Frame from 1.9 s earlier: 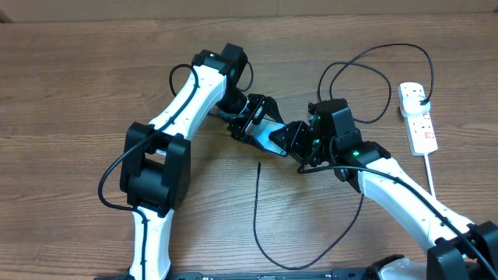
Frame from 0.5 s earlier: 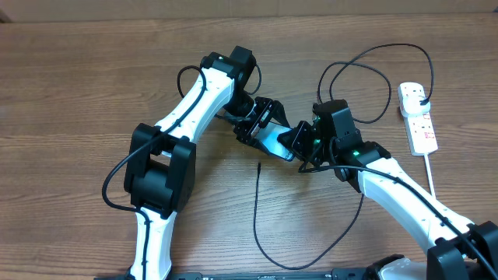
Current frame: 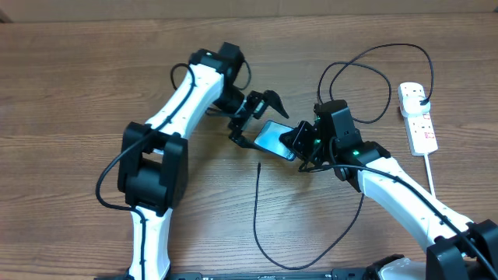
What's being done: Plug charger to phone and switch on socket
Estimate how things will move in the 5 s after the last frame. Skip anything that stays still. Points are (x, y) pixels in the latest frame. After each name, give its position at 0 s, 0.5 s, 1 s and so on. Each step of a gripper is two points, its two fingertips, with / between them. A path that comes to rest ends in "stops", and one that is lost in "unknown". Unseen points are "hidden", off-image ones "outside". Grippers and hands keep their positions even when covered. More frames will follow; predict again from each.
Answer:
blue-screen smartphone: (277, 141) (293, 121) (277, 103) (269, 97) (267, 97) (270, 95) stops
robot's left gripper: (264, 148)/(286, 116) (234, 122)/(258, 88) (228, 113)/(248, 75) (238, 107)/(255, 67) (242, 109)/(258, 69) (245, 108)/(261, 71) (245, 106)/(260, 72) (248, 106)/(263, 74) (250, 100)/(260, 79) (254, 92)/(258, 83) (255, 89)/(258, 82)
robot's right gripper: (284, 139)/(284, 139) (301, 120)/(301, 120) (285, 100)/(285, 100) (274, 100)/(274, 100) (274, 100)/(274, 100) (275, 95)/(275, 95) stops

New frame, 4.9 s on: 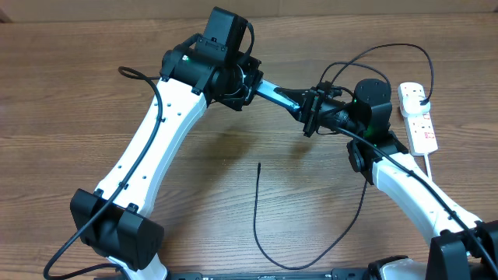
blue-screen smartphone: (272, 93) (273, 92) (275, 91) (276, 91) (269, 88) (248, 82) (223, 84) (202, 85) (193, 84) (198, 90) (197, 91)
robot's left gripper: (255, 90)/(258, 83) (257, 87)/(259, 80) (259, 82)/(261, 77) (261, 79)/(261, 79) (260, 79)/(260, 79) (235, 70)/(235, 70) (215, 70)/(215, 70) (190, 68)/(191, 67) (189, 67)/(189, 67) (197, 77)/(197, 77) (194, 77)/(194, 77)
robot's right gripper: (275, 94)/(275, 94) (276, 93)/(276, 93) (278, 89)/(277, 93) (278, 87)/(276, 98) (281, 73)/(272, 111) (281, 72)/(272, 112) (277, 82)/(276, 116) (274, 99)/(286, 127) (272, 122)/(304, 137) (256, 156)/(293, 161) (250, 173)/(286, 175)

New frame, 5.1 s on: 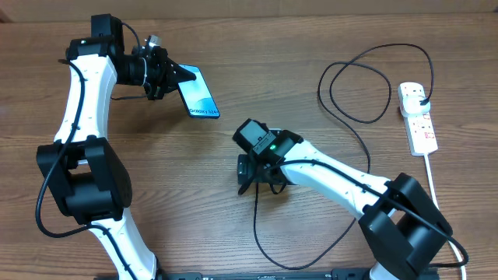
blue-screen smartphone: (197, 91) (197, 91) (191, 90) (190, 90) (189, 90) (189, 90) (189, 91) (190, 85) (192, 79) (191, 71) (191, 61)
black charger cable: (363, 145) (363, 145) (363, 145) (363, 145) (363, 145) (363, 145) (363, 145) (356, 140) (350, 136) (347, 133) (345, 131)
robot's left gripper: (194, 77)/(194, 77) (194, 77)/(194, 77) (186, 76)/(186, 76) (185, 76)/(186, 76) (185, 76)/(186, 76) (185, 76)/(186, 76) (186, 77)/(186, 77) (188, 74)/(188, 74) (192, 65)/(192, 65) (191, 51)/(191, 51) (189, 42)/(189, 42)
robot's right gripper: (247, 175)/(283, 176) (246, 177)/(282, 178) (245, 177)/(280, 178) (257, 176)/(267, 177) (260, 176)/(265, 176) (261, 174)/(263, 175) (264, 176)/(264, 176) (257, 163)/(257, 163) (226, 149)/(226, 149) (222, 147)/(222, 147) (220, 143)/(220, 143)

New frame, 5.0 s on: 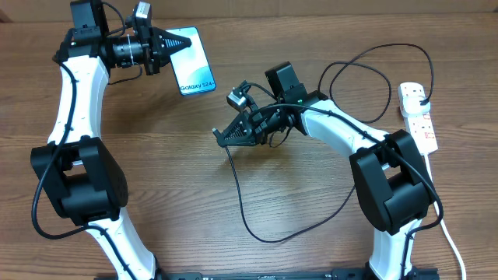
blue-screen smartphone: (191, 61) (188, 54) (186, 41) (184, 32) (182, 28) (183, 26) (185, 24) (190, 22) (194, 22) stops
black charger cable: (345, 131) (342, 126) (338, 122) (333, 119) stops
robot's left gripper: (189, 42)/(189, 42) (187, 35)/(187, 35) (183, 21)/(183, 21) (180, 13)/(179, 13) (177, 7)/(177, 7) (178, 7)/(178, 7) (182, 3)/(182, 2) (186, 2)/(186, 2) (188, 0)/(188, 0) stops
robot's right gripper: (220, 143)/(220, 143) (210, 120)/(210, 120) (204, 103)/(204, 103) (204, 86)/(204, 86) (208, 77)/(208, 77) (208, 73)/(208, 73) stops

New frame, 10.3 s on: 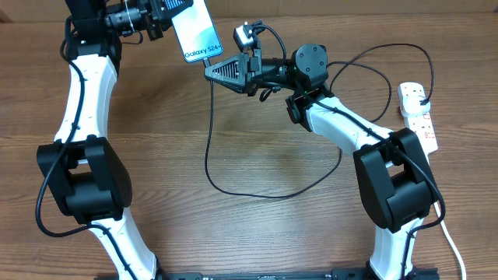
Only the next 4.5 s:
blue-screen smartphone: (195, 26) (195, 28) (191, 30) (186, 32) (183, 33) (190, 39) (222, 69) (236, 97) (246, 112) (248, 114)
black charger cable: (330, 117) (330, 117) (329, 117) (328, 117) (328, 117) (329, 119) (334, 128) (338, 135) (339, 139) (339, 139)
robot's left gripper: (193, 3)/(193, 2) (193, 4)/(193, 4) (194, 4)/(194, 4) (194, 8)/(193, 8) (181, 9)/(181, 8) (188, 8)/(188, 8) (226, 50)/(226, 50) (233, 84)/(233, 84) (249, 99)/(249, 99) (249, 100)/(249, 100)
robot's right gripper: (208, 72)/(208, 72) (206, 73)/(206, 74) (206, 74)/(206, 74) (209, 63)/(208, 75) (232, 52)/(235, 74) (255, 90)/(268, 113) (276, 86)/(299, 103) (291, 92)/(318, 108) (294, 99)/(322, 114) (295, 99)/(323, 114)

